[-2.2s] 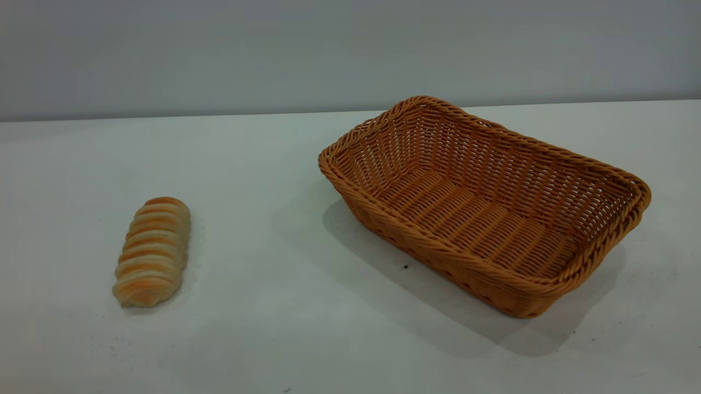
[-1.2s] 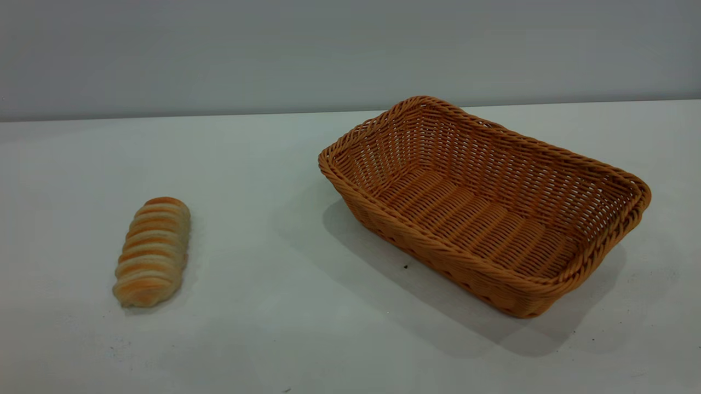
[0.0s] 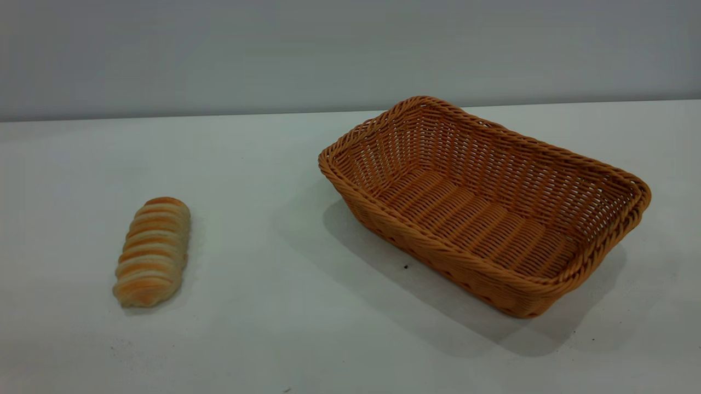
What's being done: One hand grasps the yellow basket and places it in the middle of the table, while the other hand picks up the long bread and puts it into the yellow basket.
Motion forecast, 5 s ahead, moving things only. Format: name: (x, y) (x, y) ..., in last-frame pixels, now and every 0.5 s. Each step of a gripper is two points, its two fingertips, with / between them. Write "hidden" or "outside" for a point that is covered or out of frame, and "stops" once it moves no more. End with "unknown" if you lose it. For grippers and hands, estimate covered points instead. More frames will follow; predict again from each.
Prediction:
woven wicker basket: (483, 208) (483, 208) (483, 208) (483, 208) (483, 208) (483, 208) (480, 198) (429, 208) (357, 228) (350, 248) (342, 256)
robot's left gripper: outside outside outside outside (79, 5)/(102, 14) (93, 30)/(115, 38) (95, 33)/(117, 41) (95, 34)/(117, 42) (96, 41)/(118, 49) stops
robot's right gripper: outside outside outside (657, 173)/outside (622, 211)/(667, 236) (590, 243)/(629, 271) (568, 269)/(590, 286) (565, 275)/(578, 283) (497, 240)/(512, 241) (485, 277)/(500, 278) (471, 261)/(486, 263)

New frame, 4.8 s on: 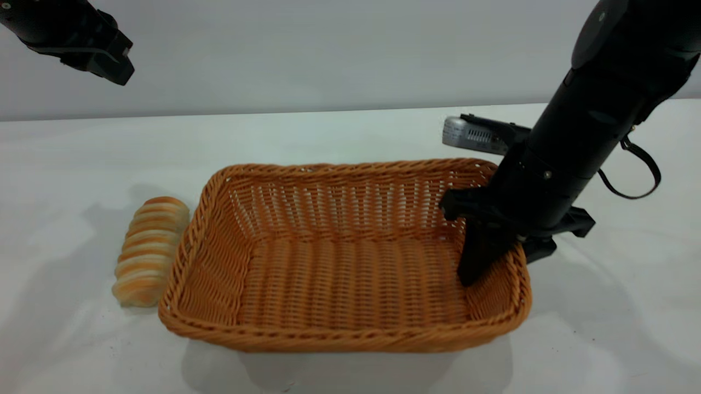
woven wicker basket: (346, 258) (337, 253) (333, 245) (349, 231) stops
robot's left gripper: (97, 44)/(118, 52) (97, 44)/(119, 53) (97, 44)/(119, 53) (97, 44)/(118, 52) (97, 44)/(118, 52) (97, 46)/(119, 54) (95, 47)/(117, 54) (76, 48)/(98, 54) (76, 53)/(99, 58) (89, 97)/(111, 101) (100, 189)/(120, 191)
robot's right gripper: (477, 269)/(492, 271) (465, 264)/(480, 265) (452, 245)/(466, 246) (469, 237)/(482, 239) (458, 235)/(492, 239) (475, 195)/(516, 194) (556, 33)/(599, 25) outside outside outside outside

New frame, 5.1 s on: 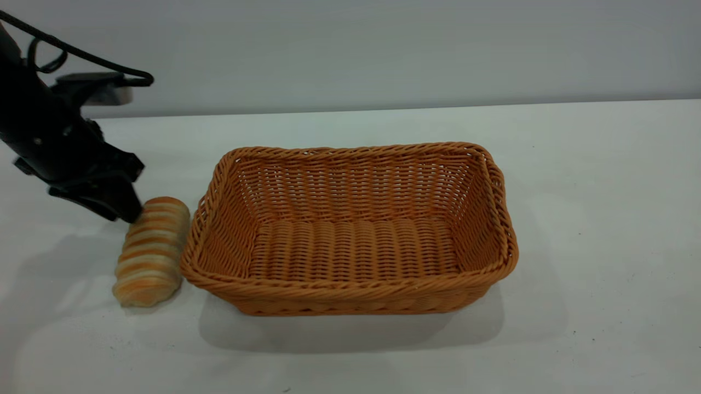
long ridged bread: (152, 253) (150, 254) (148, 255) (191, 215) (234, 175) (278, 187) (315, 188) (417, 240) stops
robot's left gripper: (108, 196)/(128, 198) (136, 215)/(154, 216) (132, 227)/(137, 227) (107, 128)/(108, 128) (225, 82)/(226, 82) (297, 138)/(297, 138) (337, 142)/(337, 143) (354, 127)/(372, 143) outside outside outside

